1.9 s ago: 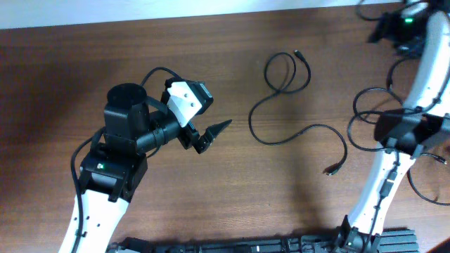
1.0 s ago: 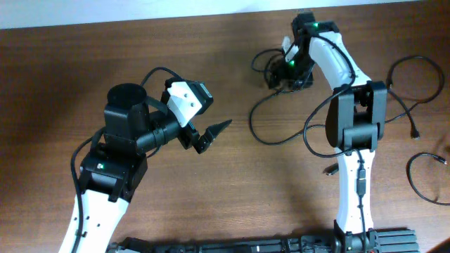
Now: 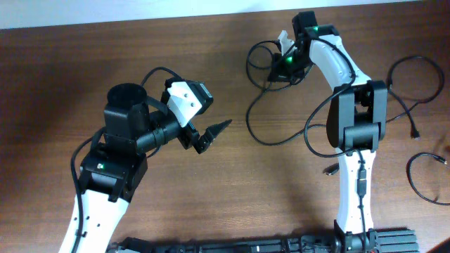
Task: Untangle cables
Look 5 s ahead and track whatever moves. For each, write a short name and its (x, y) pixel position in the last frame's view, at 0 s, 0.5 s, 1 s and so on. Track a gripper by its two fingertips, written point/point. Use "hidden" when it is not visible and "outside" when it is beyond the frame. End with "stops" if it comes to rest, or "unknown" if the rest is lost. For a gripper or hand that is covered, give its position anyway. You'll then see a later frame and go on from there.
black cable: (290, 109) (293, 77) (315, 41) (364, 37) (373, 40) (368, 44) (361, 47) (356, 49) stops
robot's right gripper: (269, 77)/(269, 77) outside outside outside outside (376, 22)/(383, 24) (342, 19)/(370, 31) outside (328, 36)/(364, 32) (312, 48)/(347, 41) (312, 48)/(347, 41)

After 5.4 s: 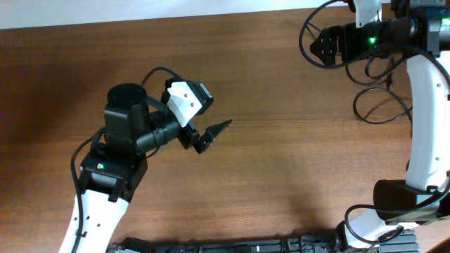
robot's left gripper: (205, 85)/(230, 121) (204, 90)/(229, 125) (191, 116)/(218, 145) (194, 132)/(220, 153) (183, 146)/(212, 166) (177, 149)/(207, 169) (148, 143)/(185, 155) (130, 147)/(169, 151) stops

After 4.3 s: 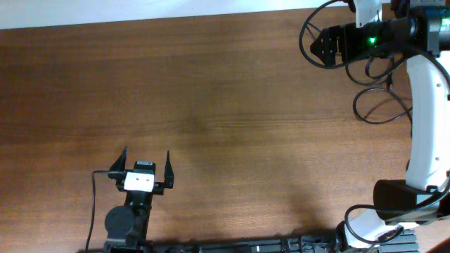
robot's right gripper: (312, 49)/(348, 41) (312, 49)/(348, 41) (312, 49)/(348, 41) (312, 49)/(348, 41) (312, 49)/(348, 41) (312, 48)/(348, 41) (299, 40)/(335, 28) (303, 56)/(343, 42) (300, 70)/(339, 58) (307, 98)/(347, 89) (313, 111)/(354, 104)

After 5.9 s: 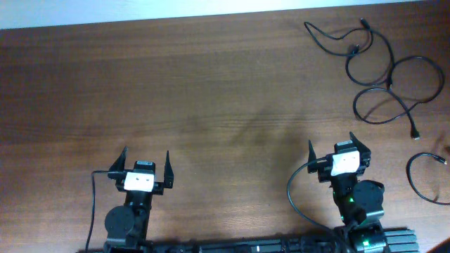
robot's right gripper: (311, 141)/(349, 133) (313, 139)/(352, 132) (318, 136)/(357, 133) stops

